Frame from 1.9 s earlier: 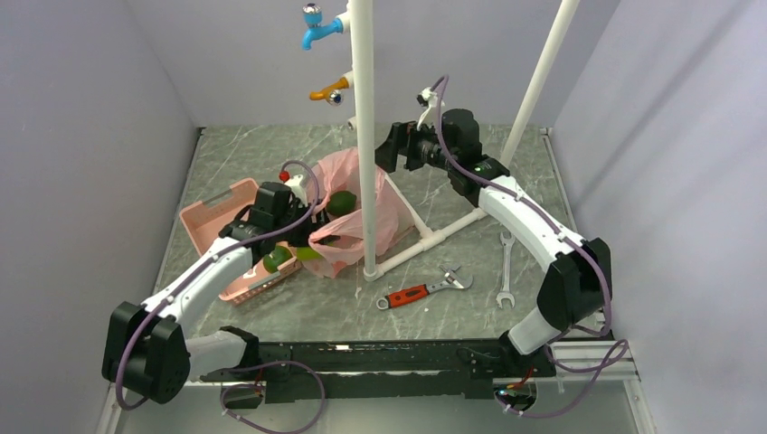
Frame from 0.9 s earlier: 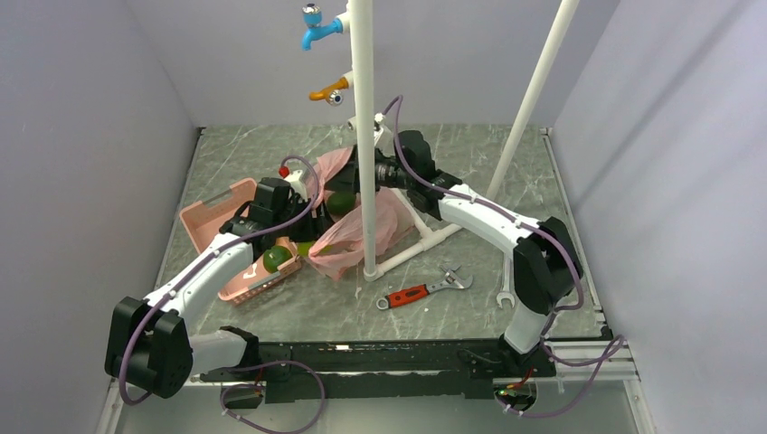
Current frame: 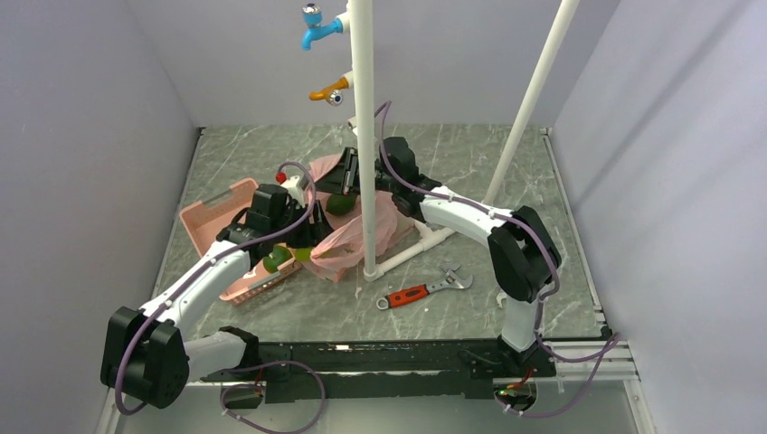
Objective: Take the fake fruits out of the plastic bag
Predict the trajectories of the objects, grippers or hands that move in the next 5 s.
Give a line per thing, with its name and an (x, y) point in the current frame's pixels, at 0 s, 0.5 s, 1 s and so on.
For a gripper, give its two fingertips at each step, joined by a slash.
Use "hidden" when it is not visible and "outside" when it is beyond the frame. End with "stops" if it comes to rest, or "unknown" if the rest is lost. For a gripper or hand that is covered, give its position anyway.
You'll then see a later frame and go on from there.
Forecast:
light green fake mango: (306, 252) (305, 263) (304, 260) (305, 260) (305, 260) (302, 261) (276, 249) (252, 247) (251, 253) (236, 274) (241, 273)
robot's left gripper: (316, 238)/(336, 236) (313, 251)/(333, 251) (311, 243)/(331, 244) (311, 245)/(331, 246) (310, 245)/(331, 245) (307, 243)/(327, 245) (281, 229)/(304, 228) (238, 235)/(260, 221) (231, 248)/(257, 226) (251, 233)/(277, 217) (295, 226)/(317, 218)
robot's right gripper: (313, 185)/(315, 186) (325, 162)/(325, 162) (326, 186)/(342, 177) (327, 194)/(337, 162) (310, 196)/(312, 171) (315, 164)/(316, 163) (343, 157)/(343, 156) (355, 159)/(358, 157) (345, 163)/(370, 151) (366, 166)/(397, 167) (360, 191)/(390, 201)

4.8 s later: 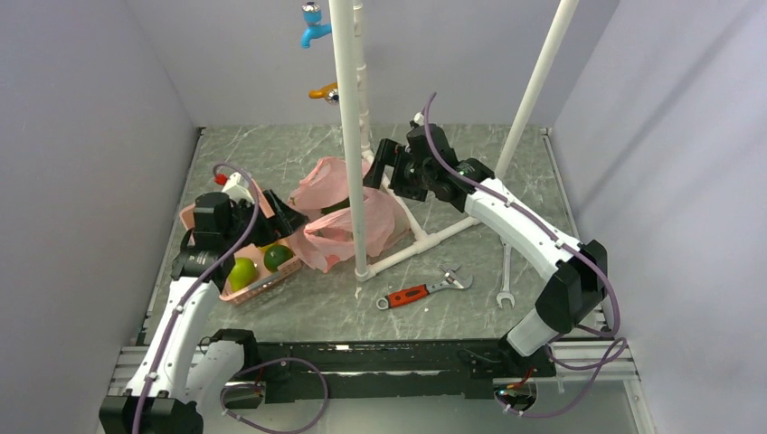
pink plastic bag: (348, 215) (344, 212) (344, 196) (344, 205) (343, 207) (344, 206) (346, 206) (348, 209) stops
robot's left gripper: (285, 227)/(307, 217) (309, 217)/(330, 206) (302, 178)/(323, 164) (317, 226)/(338, 217) (325, 229)/(346, 224) (329, 231)/(349, 226) (326, 232)/(347, 227) (331, 231)/(348, 228) (327, 233)/(348, 230) (339, 220)/(355, 220) (312, 187)/(334, 182)
robot's right gripper: (363, 182)/(395, 192) (385, 216)/(386, 216) (380, 188)/(380, 188) (385, 227)/(390, 223) (380, 224)/(402, 235) (365, 203)/(380, 227) (388, 231)/(388, 231) (385, 246)/(385, 246) (392, 252)/(393, 252) (386, 246)/(386, 245) (381, 268)/(382, 268)

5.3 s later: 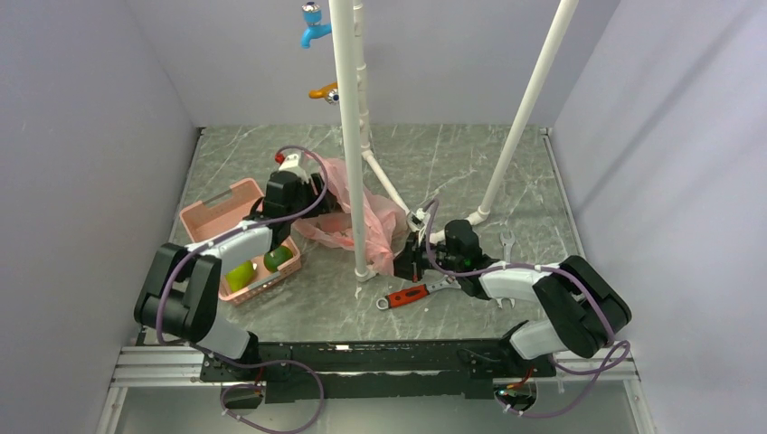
robot's left gripper: (318, 201)/(336, 198) (334, 217)/(350, 217) (320, 192)/(350, 193) (327, 191)/(356, 193) (334, 192)/(351, 192) (331, 204)/(340, 204) (331, 197)/(355, 197) (326, 223)/(346, 222) (327, 229)/(348, 228) (318, 223)/(341, 218) (317, 218)/(339, 214)
robot's right gripper: (382, 270)/(382, 270) (381, 275)/(382, 275) (381, 273)/(381, 273) (379, 270)/(379, 269) (382, 268)/(382, 268) (385, 272)/(386, 271) (390, 279)/(390, 279) (384, 240)/(406, 230) (363, 177)/(389, 164) (346, 204)/(366, 189) (340, 205)/(362, 182)

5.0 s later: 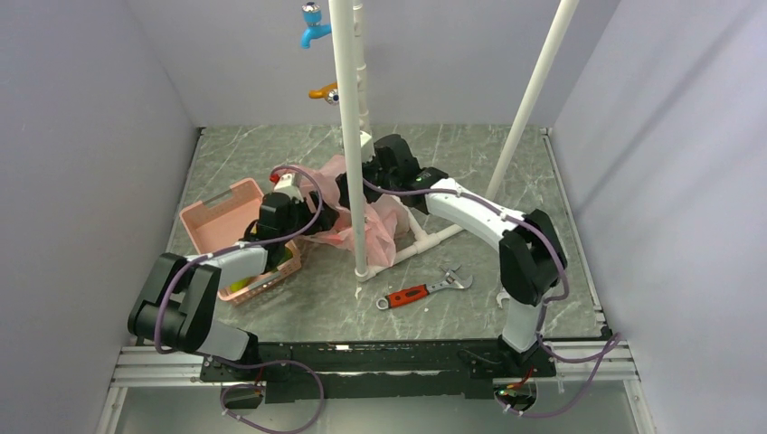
green fake grapes: hidden (357, 216) (358, 217) (361, 218) (365, 217) (367, 217) (370, 219) stops
robot's left gripper: (316, 217)/(338, 214) (312, 222)/(335, 218) (312, 222)/(334, 217) (316, 218)/(339, 216) (325, 213)/(353, 210) (342, 207)/(363, 203) (346, 210)/(365, 209) (331, 204)/(350, 205) (265, 216)/(288, 212) (237, 246)/(259, 236) (229, 253)/(259, 235)
robot's right gripper: (340, 203)/(362, 181) (328, 197)/(351, 173) (342, 194)/(347, 188) (334, 174)/(334, 174) (332, 182)/(333, 182) (354, 178)/(354, 177) (364, 191)/(364, 191) (368, 187)/(368, 187) (370, 185)/(370, 185) (370, 189)/(371, 189) (370, 191)/(370, 191)

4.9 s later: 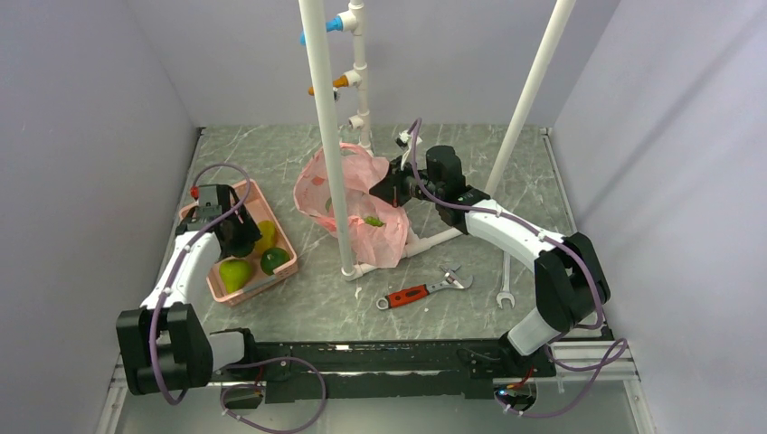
pink plastic bag: (352, 205) (345, 198) (334, 187) (337, 189) (340, 194) (339, 193) (340, 192) (347, 196) (352, 200) (362, 205) (366, 207)
green fake grapes: (373, 221) (365, 215) (355, 206) (353, 201) (355, 199) (354, 204) hidden hidden (374, 205) (370, 208) (368, 209)
robot's left gripper: (230, 253)/(255, 239) (243, 231)/(270, 216) (272, 209)/(293, 200) (311, 209)/(327, 207) (316, 206)/(331, 204) (331, 206)/(344, 203) (349, 200)/(365, 200) (355, 206)/(377, 209) (360, 206)/(369, 206) (359, 201)/(359, 201) (359, 202)/(359, 202)
robot's right gripper: (370, 190)/(371, 190) (366, 183)/(366, 183) (338, 138)/(338, 137) (341, 159)/(341, 159) (337, 160)/(337, 160) (329, 156)/(329, 156) (332, 156)/(332, 156) (342, 167)/(342, 167) (357, 174)/(357, 174) (358, 184)/(359, 183) (366, 194)/(383, 191)

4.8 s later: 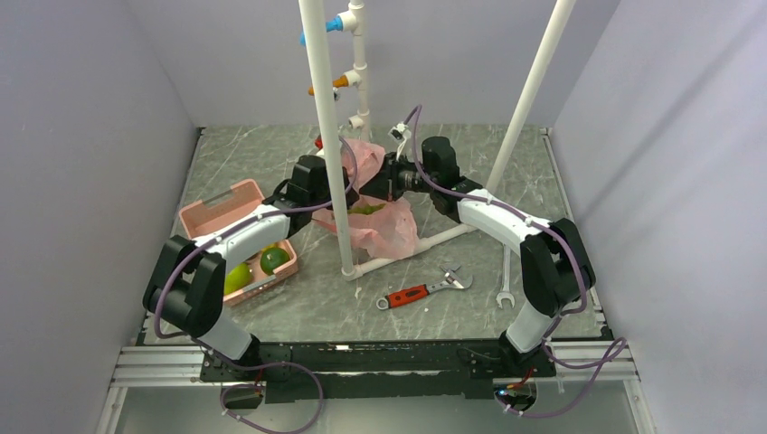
pink plastic bag: (366, 209) (366, 205) (366, 201) (370, 201) (379, 199) (387, 202) (391, 204) (393, 204) (393, 205) (387, 206) (381, 205)
green fake grapes: (368, 209) (368, 209) (368, 209) (370, 211) (372, 220) (375, 223) (378, 226) hidden (393, 218) (383, 212) (364, 203)
robot's left gripper: (359, 197)/(359, 197) (360, 206)/(361, 206) (362, 211)/(362, 211) (362, 208)/(370, 209) (366, 207)/(379, 209) (384, 226)/(398, 232) (386, 227)/(405, 235) (391, 230)/(402, 235) (393, 231)/(393, 231) (382, 212)/(382, 212) (360, 198)/(360, 198)
robot's right gripper: (360, 190)/(361, 190) (385, 208)/(417, 202) (398, 217)/(425, 224) (384, 235)/(384, 235) (392, 236)/(392, 236) (394, 239)/(395, 239) (398, 237)/(398, 237) (401, 235)/(401, 236) (403, 238)/(403, 238) stops

